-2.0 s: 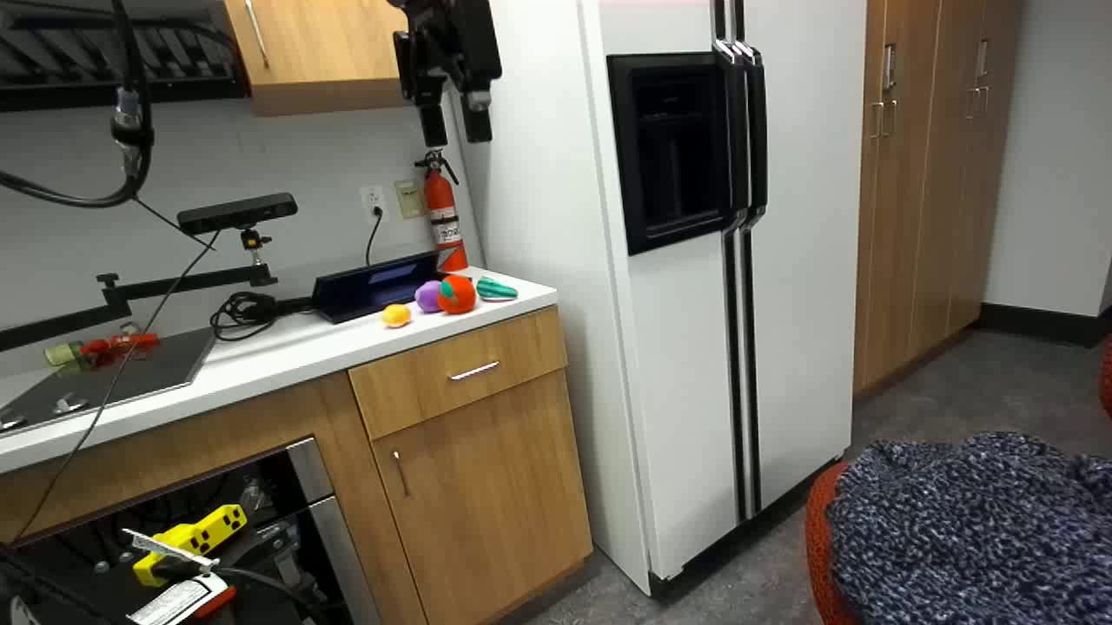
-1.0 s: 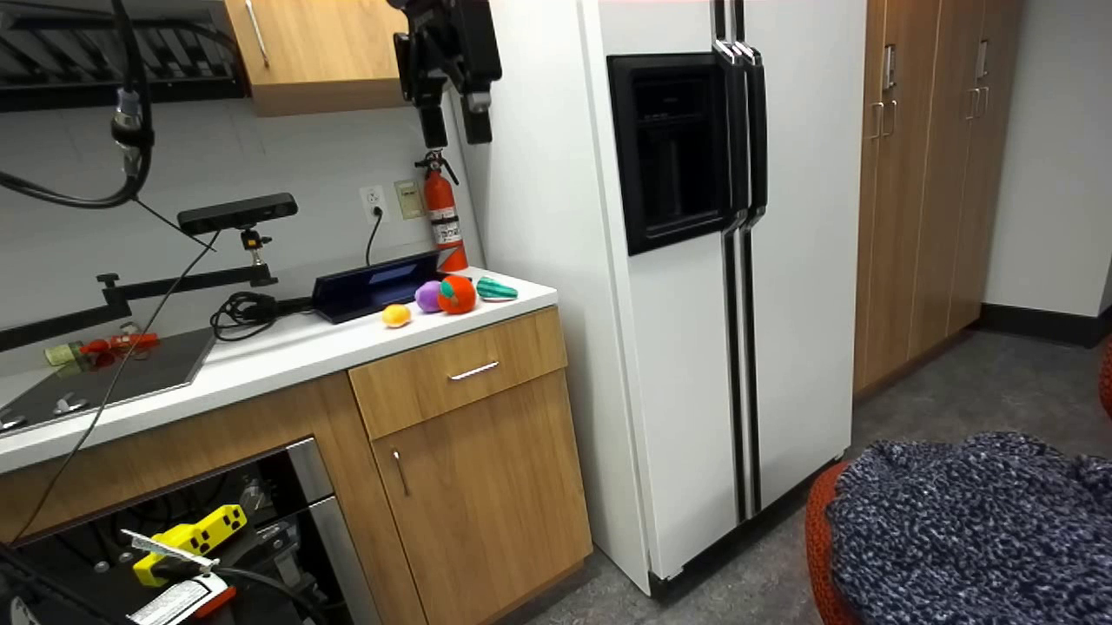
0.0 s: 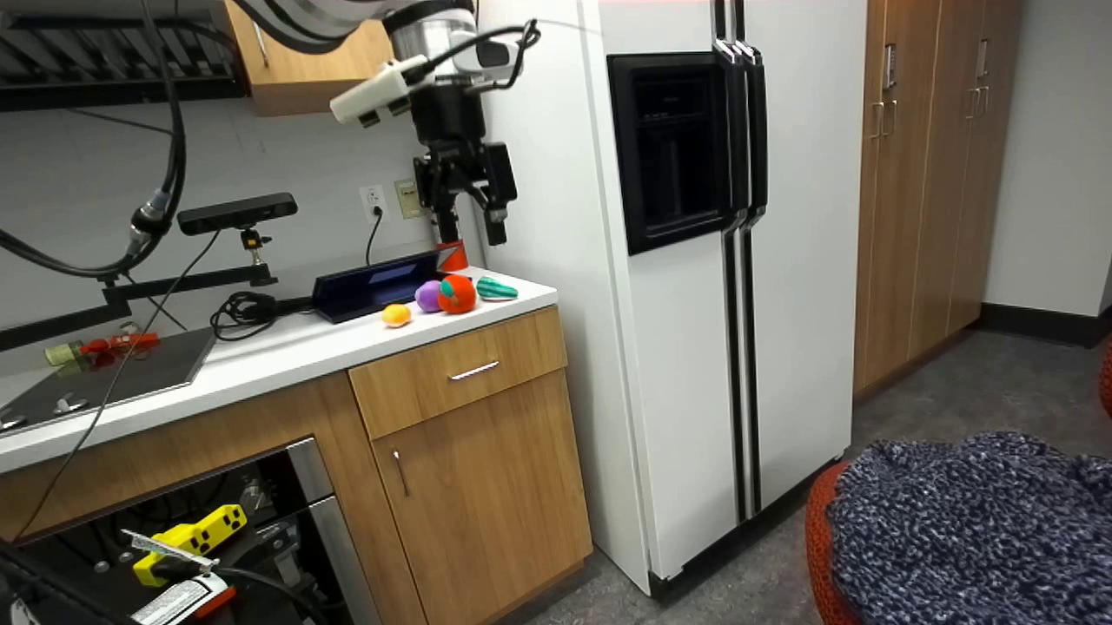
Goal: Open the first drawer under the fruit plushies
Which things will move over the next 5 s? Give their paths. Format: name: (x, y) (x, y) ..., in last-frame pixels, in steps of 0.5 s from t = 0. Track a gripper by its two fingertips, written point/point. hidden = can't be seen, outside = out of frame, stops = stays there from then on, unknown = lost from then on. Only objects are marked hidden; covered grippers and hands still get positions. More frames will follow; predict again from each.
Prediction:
gripper: (498, 242)/(454, 242) (499, 280)/(456, 278) (501, 279)/(458, 277) (503, 313)/(461, 306) (483, 340)/(443, 328) (487, 346)/(447, 333) (506, 362)/(467, 348) (505, 371)/(468, 356) (513, 371)/(477, 355) (516, 381)/(481, 365) (528, 381)/(492, 367)

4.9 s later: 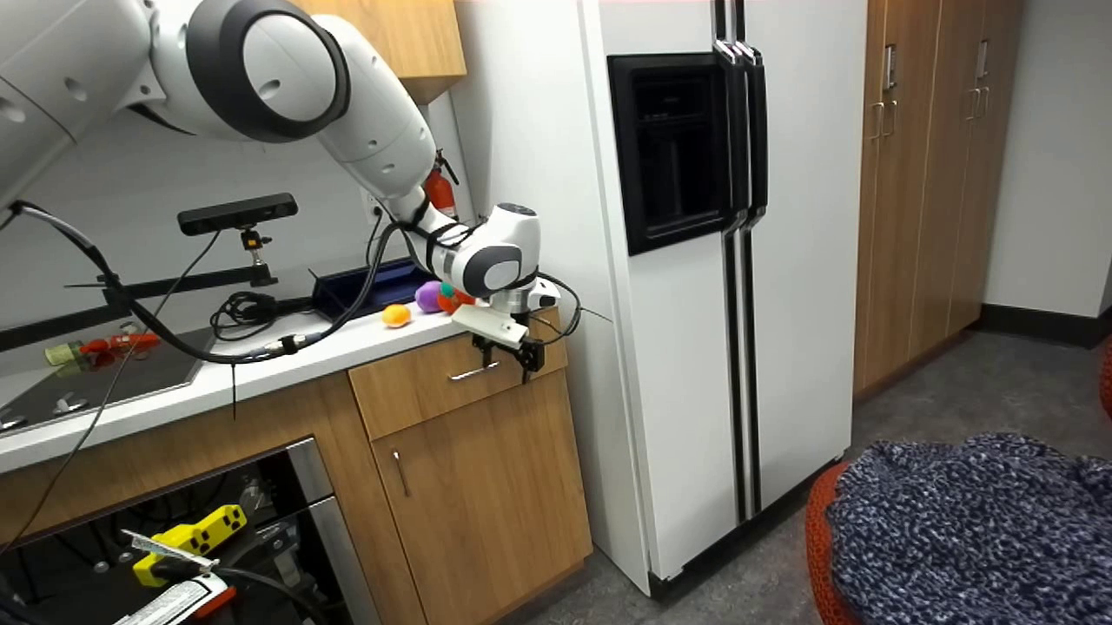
wooden drawer with metal handle: (459, 370) (459, 370) (459, 370) (459, 370) (461, 372) (468, 381) (476, 388) (483, 395) (490, 401) stops
gripper: (525, 381)/(489, 366) (535, 377)/(498, 363) (523, 374)/(487, 360) (517, 384)/(482, 368) (524, 386)/(488, 371) (543, 391)/(505, 377) (556, 402)/(518, 386) (568, 412)/(530, 394) (580, 423)/(543, 403) (614, 326)/(571, 316) (564, 264)/(527, 256)

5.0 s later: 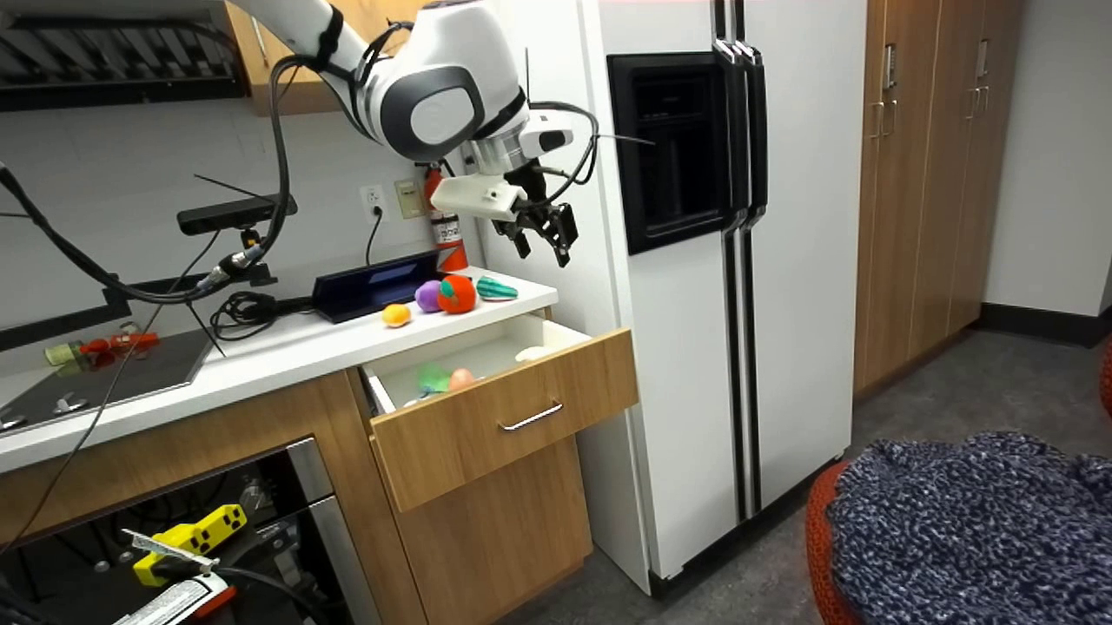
wooden drawer with metal handle: (495, 404) (495, 404) (495, 404) (500, 409) (508, 417) (520, 431) (525, 436) stops
gripper: (564, 264)/(527, 256) (513, 306)/(501, 301) (499, 355)/(499, 355) (506, 378)/(505, 378) (525, 389)/(525, 389) (558, 406)/(557, 406) (575, 395)/(574, 395) (578, 382)/(577, 382) (555, 370)/(555, 370) (547, 360)/(535, 360) (493, 296)/(456, 294)

